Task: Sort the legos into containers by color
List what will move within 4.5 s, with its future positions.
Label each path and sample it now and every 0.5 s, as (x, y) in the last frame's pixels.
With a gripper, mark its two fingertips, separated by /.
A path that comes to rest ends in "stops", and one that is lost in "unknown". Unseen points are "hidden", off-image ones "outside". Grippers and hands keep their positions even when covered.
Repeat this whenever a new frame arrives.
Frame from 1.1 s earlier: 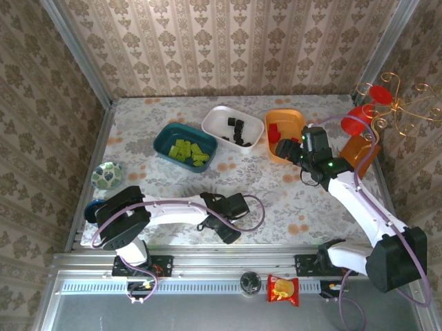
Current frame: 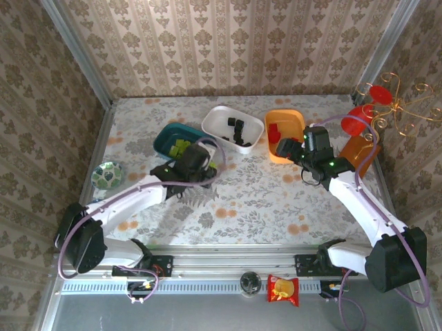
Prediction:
green lego brick: (213, 165) hidden hidden (167, 146) stops
robot's left gripper: (206, 170)/(212, 172) (176, 136)/(189, 137) (160, 133)/(186, 131) (126, 164)/(150, 156) (118, 165)/(141, 157) (130, 159)/(154, 156) stops
robot's right gripper: (283, 146)/(302, 154) (283, 145)/(303, 153) (286, 144)/(308, 153) (292, 140)/(314, 153) (297, 141)/(319, 154) (299, 146)/(323, 154) (311, 151)/(336, 157) (299, 153)/(323, 155) stops

